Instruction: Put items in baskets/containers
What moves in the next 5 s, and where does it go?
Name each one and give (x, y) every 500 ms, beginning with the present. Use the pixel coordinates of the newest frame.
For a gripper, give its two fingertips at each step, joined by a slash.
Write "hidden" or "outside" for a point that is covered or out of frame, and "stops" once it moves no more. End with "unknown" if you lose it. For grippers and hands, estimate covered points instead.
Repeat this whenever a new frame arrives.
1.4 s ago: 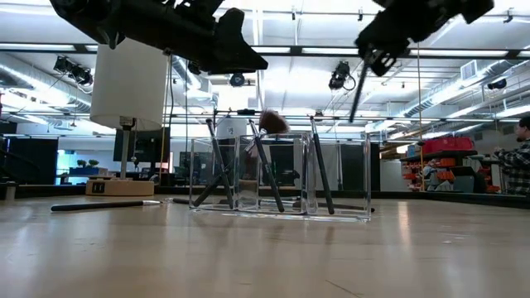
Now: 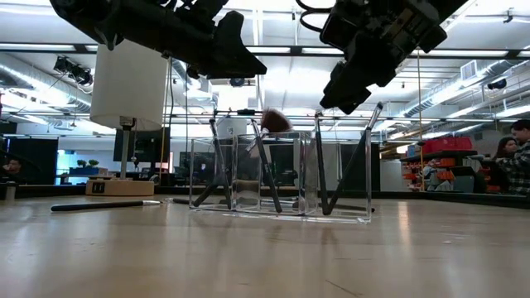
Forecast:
slim black makeup brush: (331, 206) (331, 206) (331, 206) (331, 206) (334, 206) (343, 204) (351, 191) (351, 144) (343, 82) (335, 32) (335, 28)
robot's left gripper: (255, 73)/(265, 70) (255, 74)/(265, 71) (250, 84)/(260, 82) (249, 88)/(259, 86) (249, 88)/(260, 86) (249, 89)/(260, 86) (251, 92)/(261, 90) (253, 92)/(263, 89) (284, 76)/(293, 69) (295, 20)/(300, 5) (324, 1)/outside
robot's right gripper: (332, 97)/(326, 105) (319, 73)/(314, 83) (336, 131)/(338, 133) (336, 184)/(339, 188) (316, 211)/(320, 211) (330, 220)/(331, 219) (336, 195)/(336, 195) (324, 170)/(325, 170) (317, 38)/(317, 39) (323, 20)/(322, 21) (324, 15)/(324, 16)

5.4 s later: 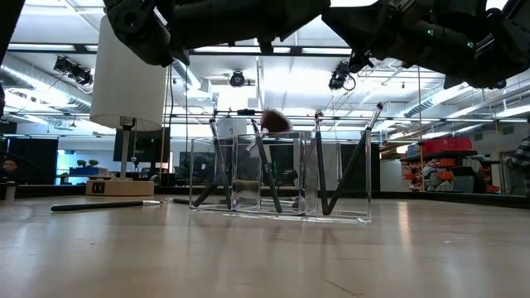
slim black makeup brush: (335, 28) (301, 46) (242, 26) (267, 104) (270, 124) (272, 149) (280, 161) (287, 163) stops
robot's left gripper: (328, 3)/(329, 0) (300, 21)/(300, 20) outside (277, 77)/(277, 75) (284, 106)/(284, 103) (284, 115)/(286, 106) (271, 51)/(269, 31) (168, 125)/(172, 121) (136, 175)/(145, 170) (139, 195)/(147, 194) (131, 211)/(136, 213)
robot's right gripper: (324, 15)/(324, 16) (321, 43)/(319, 49) (319, 64)/(318, 69) (319, 63)/(318, 68) (319, 64)/(318, 69) (319, 64)/(318, 69) (319, 66)/(318, 71) stops

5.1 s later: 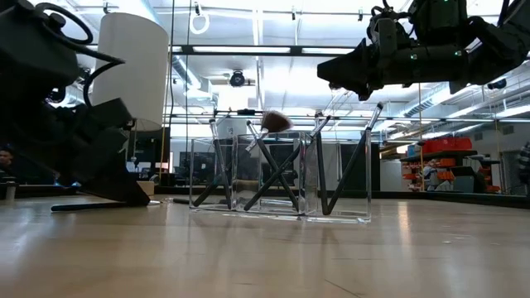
black makeup brush with small tip: (107, 205) (103, 201) (99, 197) (119, 168) (177, 101) (229, 58) (262, 53) (268, 57) (297, 70) (269, 55) (236, 90)
robot's left gripper: (127, 212)/(133, 214) (124, 215)/(126, 215) (125, 212)/(126, 212) (143, 177)/(143, 177) (204, 102)/(204, 101) (249, 26)/(249, 25) (284, 36)/(285, 35) (284, 36)/(285, 35) (269, 72)/(274, 67) (198, 89)/(206, 90) (186, 102)/(195, 103)
robot's right gripper: (318, 69)/(318, 73) (318, 68)/(318, 73) (318, 74)/(318, 79) (318, 74)/(318, 79) (318, 74)/(318, 79) (319, 49)/(317, 58) (287, 24)/(285, 37) (284, 29)/(284, 30) (303, 47)/(303, 48) (282, 21)/(281, 22) (239, 55)/(238, 56)

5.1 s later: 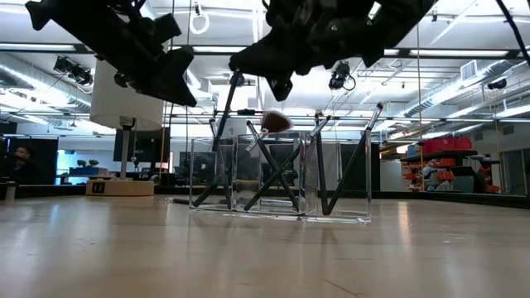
black makeup brush with small tip: (229, 100) (233, 121) (236, 142) (237, 151) stops
thin black makeup brush: (180, 201) (180, 201) (180, 201) (180, 201) (180, 201) (180, 201) (180, 201) (180, 201) (180, 201) (180, 201) (149, 200)
robot's left gripper: (186, 101)/(195, 102) (186, 99)/(196, 100) (187, 99)/(196, 100) (187, 99)/(196, 99) (187, 99)/(197, 99) (193, 115)/(201, 116) (178, 167)/(184, 168) (162, 179)/(180, 172) (156, 193)/(179, 187) (159, 204)/(178, 202) (158, 206)/(160, 206)
robot's right gripper: (236, 63)/(236, 64) (229, 89)/(229, 90) (230, 90)/(229, 97) (255, 62)/(255, 69) (314, 102)/(315, 105) (357, 165)/(359, 170) (351, 148)/(352, 155) stops

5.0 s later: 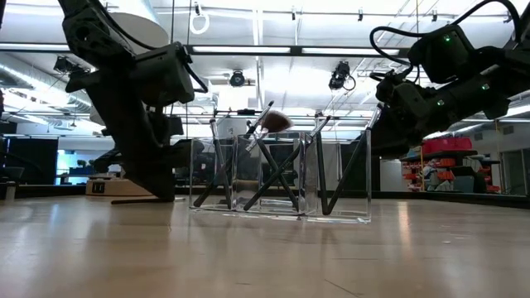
thin black makeup brush: (149, 200) (146, 200) (143, 200) (140, 199) (139, 199) (148, 190) (196, 143) (255, 91) (266, 70) (267, 70) (281, 70)
robot's left gripper: (158, 206)/(160, 206) (163, 207)/(163, 207) (166, 201)/(172, 202) (149, 202)/(164, 202) (142, 208)/(147, 209) (156, 202)/(157, 202) (208, 157)/(209, 157) (278, 75)/(278, 75) (284, 62)/(285, 62) (284, 62)/(285, 62) (282, 67)/(285, 66)
robot's right gripper: (350, 148)/(351, 154) (350, 147)/(350, 153) (349, 147)/(350, 153) (349, 146)/(349, 152) (344, 137)/(346, 144) (344, 136)/(345, 143) (334, 113)/(333, 122) (318, 75)/(318, 88) (291, 60)/(292, 75) (283, 52)/(283, 60) (285, 53)/(285, 54)

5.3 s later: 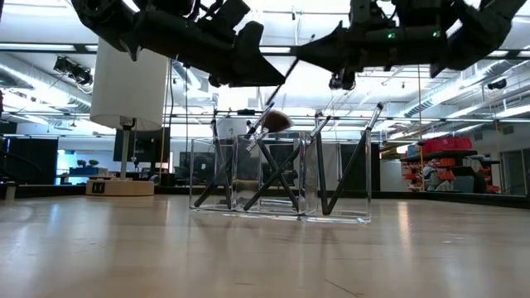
thin black makeup brush: (290, 70) (330, 63) (330, 88) (330, 114) (330, 133) (330, 148) (330, 161) stops
robot's left gripper: (277, 82)/(283, 80) (250, 71)/(260, 72) (244, 44)/(252, 41) (236, 29)/(242, 22) (237, 57)/(244, 54) (235, 81)/(243, 80) (227, 109)/(235, 108) (266, 151)/(274, 148) (287, 173)/(301, 172) (284, 172)/(292, 173) (264, 139)/(272, 141)
robot's right gripper: (296, 52)/(296, 52) (331, 43)/(331, 44) (355, 2)/(354, 3) (322, 78)/(322, 79) (315, 90)/(315, 96) (320, 74)/(323, 87) (325, 139)/(333, 142) (351, 170)/(359, 177) (350, 164)/(356, 172) (349, 162)/(356, 171) (326, 146)/(334, 155)

